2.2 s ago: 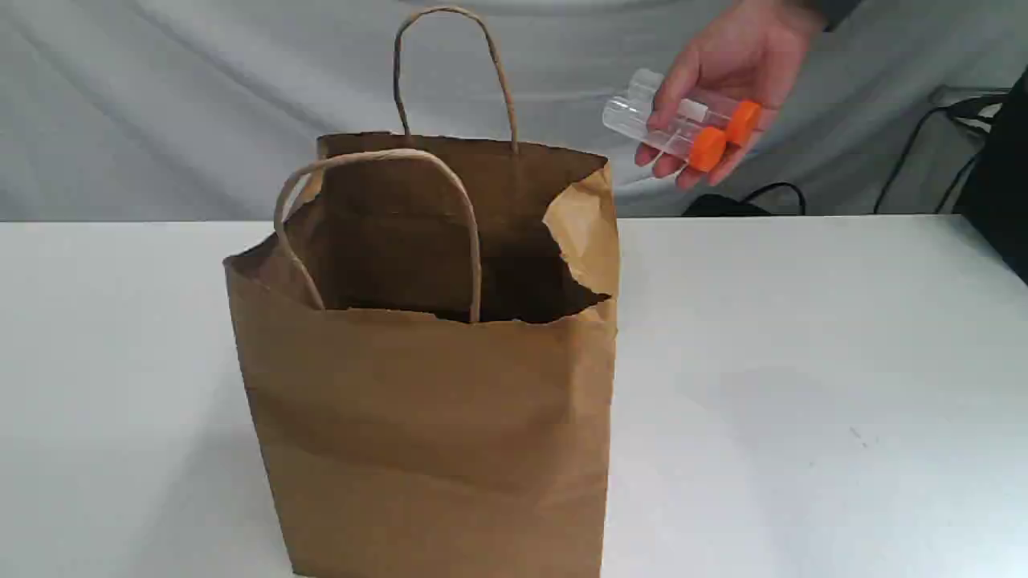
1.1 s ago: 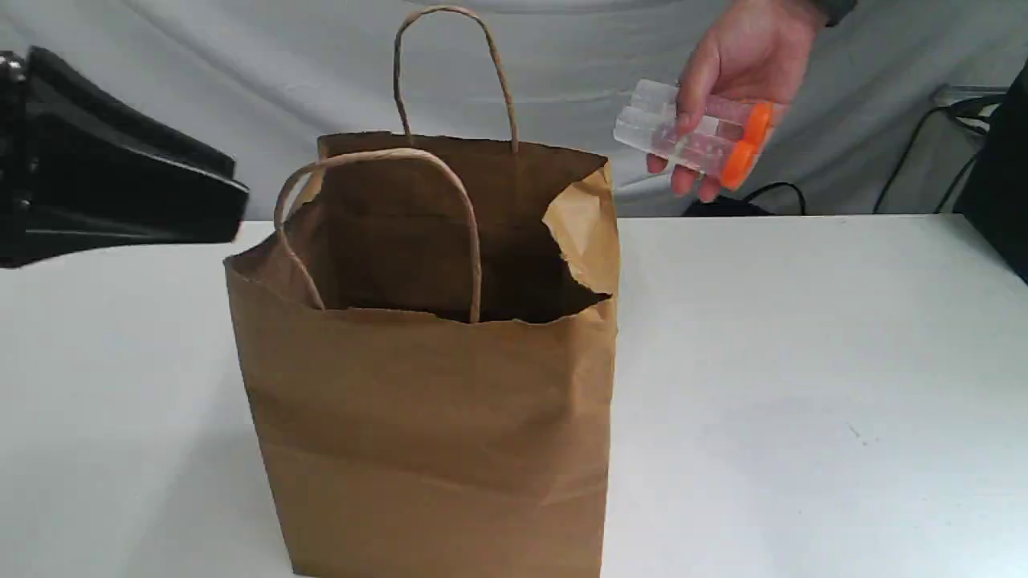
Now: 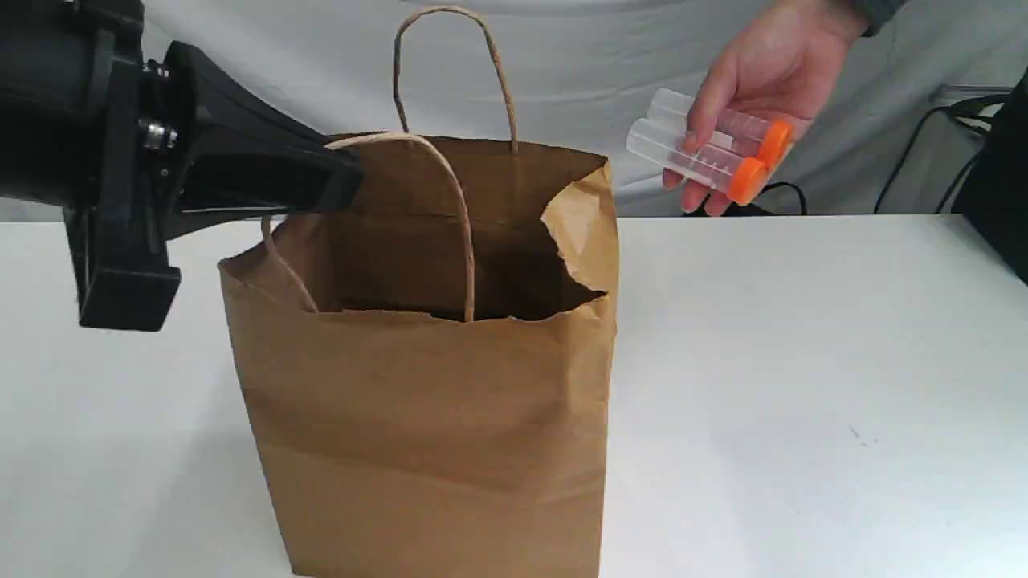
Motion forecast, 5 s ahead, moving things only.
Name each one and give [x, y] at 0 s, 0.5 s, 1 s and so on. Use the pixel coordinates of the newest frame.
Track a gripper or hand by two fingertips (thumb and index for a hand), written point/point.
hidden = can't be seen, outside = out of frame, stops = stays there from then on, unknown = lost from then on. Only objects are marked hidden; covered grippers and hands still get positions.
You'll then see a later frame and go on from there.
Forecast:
brown paper bag: [429, 363] [429, 362] [429, 362] [429, 361] [429, 361] [429, 361] [429, 359] [409, 337] [318, 273] [292, 286] [348, 273]
clear tube with orange cap: [696, 159] [695, 156] [694, 152] [688, 144] [679, 139] [674, 137] [665, 128] [659, 125] hidden hidden hidden
clear tube with orange cap: [720, 125] [720, 122] [720, 118] [715, 110] [708, 105] [705, 104] [696, 94] [691, 90] hidden hidden hidden
left gripper: [358, 180]/[352, 162] [360, 179]/[354, 162] [362, 179]/[355, 161] [363, 178]/[357, 161] [363, 178]/[357, 161] [363, 179]/[357, 161] [363, 177]/[357, 160] [365, 167]/[358, 149] outside outside [344, 16]/[340, 2]
right gripper: outside outside outside [606, 54]/[598, 33] [553, 101]/[545, 79] [524, 164]/[514, 140] [537, 185]/[523, 155] [536, 175]/[531, 154] [545, 141]/[551, 135] [540, 157]/[546, 149] [542, 136]/[547, 125]
human hand: [692, 146]/[670, 181] [691, 143]/[669, 179] [690, 140]/[667, 177] [683, 131]/[661, 169] [673, 124]/[651, 161] [668, 123]/[644, 159] [661, 115]/[632, 152] [655, 112]/[626, 148] outside outside outside

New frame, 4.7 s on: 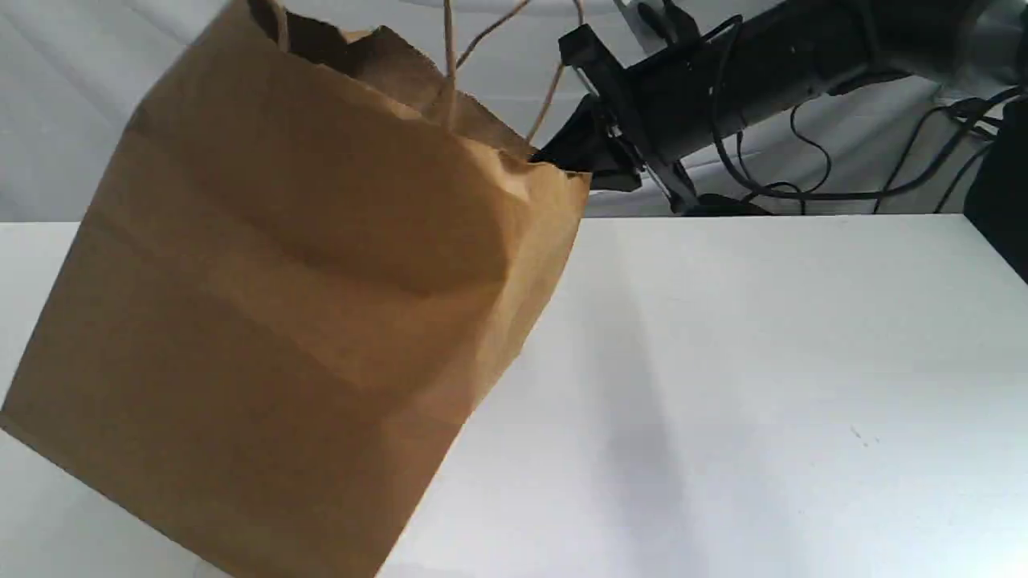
brown paper bag: [292, 286] [385, 265] [437, 286] [460, 303] [484, 319] [495, 328] stops
left gripper: outside [344, 16]/[340, 2] [392, 128]/[389, 109] [406, 139]/[403, 120] [420, 150]/[417, 131] [394, 154]/[391, 134] [341, 154]/[339, 134] [292, 158]/[291, 137] [257, 179]/[257, 157] outside outside
right gripper: [530, 164]/[538, 154] [549, 117]/[553, 106] [572, 127]/[575, 112] [589, 142]/[593, 128] [605, 156]/[611, 144] [610, 162]/[616, 151] [606, 162]/[612, 150] [616, 154]/[614, 139] [687, 114]/[642, 89] outside outside

